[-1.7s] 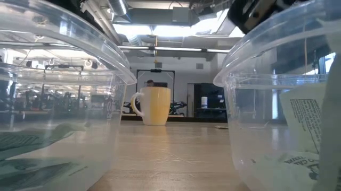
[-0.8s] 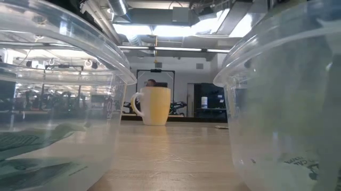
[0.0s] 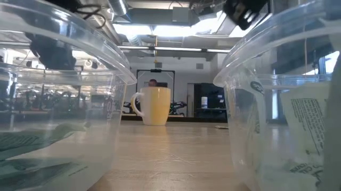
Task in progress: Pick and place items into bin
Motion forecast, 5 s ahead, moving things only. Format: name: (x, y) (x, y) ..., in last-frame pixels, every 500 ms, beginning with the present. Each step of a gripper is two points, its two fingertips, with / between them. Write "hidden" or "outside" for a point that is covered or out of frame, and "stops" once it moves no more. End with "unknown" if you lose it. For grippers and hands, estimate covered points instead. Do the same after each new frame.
green sachet: (67, 124) (67, 124) (67, 124) (67, 124) (67, 124) (76, 84) (88, 12) (52, 14) (36, 60) (30, 123) (29, 135)
left gripper: (45, 65)/(68, 69) (48, 91)/(72, 94) (50, 118)/(75, 118) (55, 124)/(72, 124) (61, 125)/(68, 125) (68, 83)/(76, 82) (83, 8)/(92, 5) outside (25, 12)/(40, 2) (32, 20)/(56, 0) (43, 4)/(69, 0)
right gripper: (250, 0)/(288, 0) (234, 16)/(264, 20) (218, 33)/(239, 41) (215, 37)/(234, 45) (215, 37)/(234, 45) (215, 37)/(234, 45) (214, 37)/(234, 45) (212, 37)/(233, 45) (212, 38)/(234, 46) (214, 41)/(234, 47) (219, 70)/(241, 71)

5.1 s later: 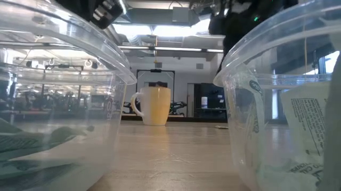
green sachet: (226, 127) (226, 127) (226, 127) (226, 123) (227, 89) (230, 12) hidden (304, 24) (289, 69) (277, 98) (277, 98)
left gripper: (45, 0)/(72, 0) (53, 40)/(84, 53) (47, 51)/(79, 65) (47, 51)/(79, 65) (47, 51)/(79, 65) (47, 51)/(79, 65) (47, 51)/(79, 65) (47, 51)/(79, 65) (47, 51)/(79, 65) (47, 51)/(79, 65) (39, 40)/(73, 53)
right gripper: (220, 77)/(242, 77) (222, 117)/(248, 117) (222, 128)/(241, 128) (220, 124)/(228, 124) (222, 85)/(231, 85) (226, 0)/(237, 0) outside (297, 15)/(310, 16) (286, 21)/(323, 23) (274, 30)/(321, 34) (268, 54)/(308, 57)

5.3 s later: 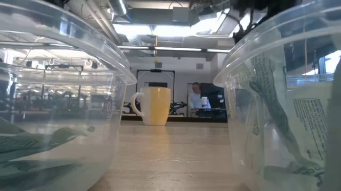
green sachet: hidden hidden hidden hidden (283, 130) (283, 130) (282, 129) (233, 90) (226, 3) hidden (315, 21)
left gripper: (32, 29)/(67, 40) (28, 29)/(62, 38) (24, 34)/(58, 42) (24, 34)/(58, 42) (24, 34)/(58, 42) (24, 34)/(58, 42) (24, 34)/(58, 42) (24, 34)/(58, 42) (24, 36)/(59, 44) (24, 39)/(62, 48) (24, 41)/(63, 50)
right gripper: (264, 74)/(301, 74) (268, 111)/(303, 111) (269, 124)/(304, 124) (272, 128)/(300, 128) (276, 131)/(295, 131) (279, 130)/(288, 130) (278, 129)/(288, 129) (237, 88)/(246, 88) (229, 0)/(240, 0) outside (309, 5)/(322, 8)

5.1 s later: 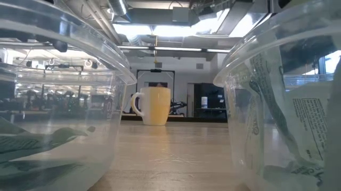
green sachet: (253, 119) (256, 117) (257, 116) stops
green sachet: (277, 98) (281, 98) (287, 101) (296, 106) (300, 109) stops
green sachet: (315, 21) (302, 69) (289, 97) (276, 113) (267, 123) stops
clear plastic container: (289, 101) (291, 104) (290, 109) (286, 116) (284, 120) stops
left gripper: (24, 41)/(63, 50) (23, 43)/(62, 53) (23, 41)/(61, 51) (24, 38)/(60, 47) (20, 36)/(56, 44) (8, 40)/(52, 43) (0, 49)/(57, 48) (2, 57)/(66, 58) stops
right gripper: (309, 5)/(322, 8) (300, 19)/(332, 21) (278, 23)/(314, 28) (248, 20)/(277, 31) (241, 21)/(264, 36) (262, 26)/(283, 43) (267, 35)/(292, 50) (264, 46)/(288, 64) (264, 51)/(287, 70) stops

